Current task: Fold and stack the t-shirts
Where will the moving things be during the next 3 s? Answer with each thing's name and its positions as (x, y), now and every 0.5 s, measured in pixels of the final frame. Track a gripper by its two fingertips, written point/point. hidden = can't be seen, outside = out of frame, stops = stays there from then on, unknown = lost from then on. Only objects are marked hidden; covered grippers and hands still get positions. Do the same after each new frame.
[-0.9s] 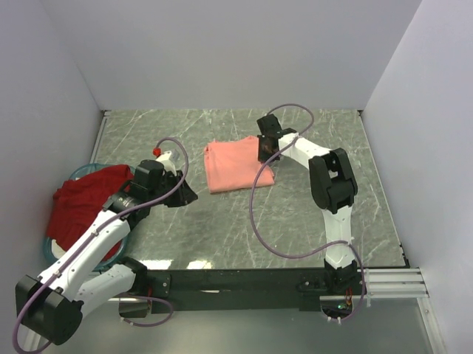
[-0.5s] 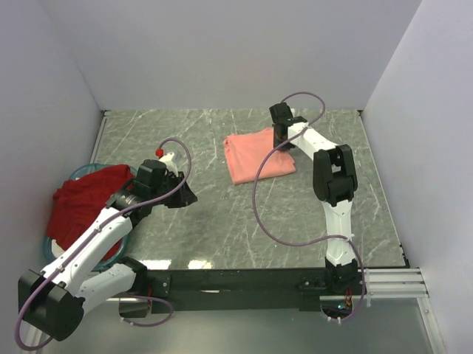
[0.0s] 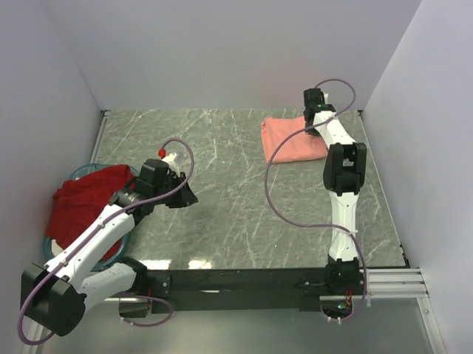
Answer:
folded pink t-shirt: (293, 139) (323, 133) (332, 130) stops
robot's left gripper: (194, 200)/(197, 200) (195, 202)/(198, 202) (195, 204)/(198, 204) (195, 204)/(198, 204) (193, 200)/(196, 200) (185, 192)/(189, 192) (181, 189)/(184, 189)
robot's right gripper: (318, 135)/(318, 135) (347, 127)/(347, 127) (355, 119)/(355, 119) (352, 115)/(364, 115) (332, 113)/(346, 114) (277, 152)/(294, 154) (278, 180)/(296, 182)

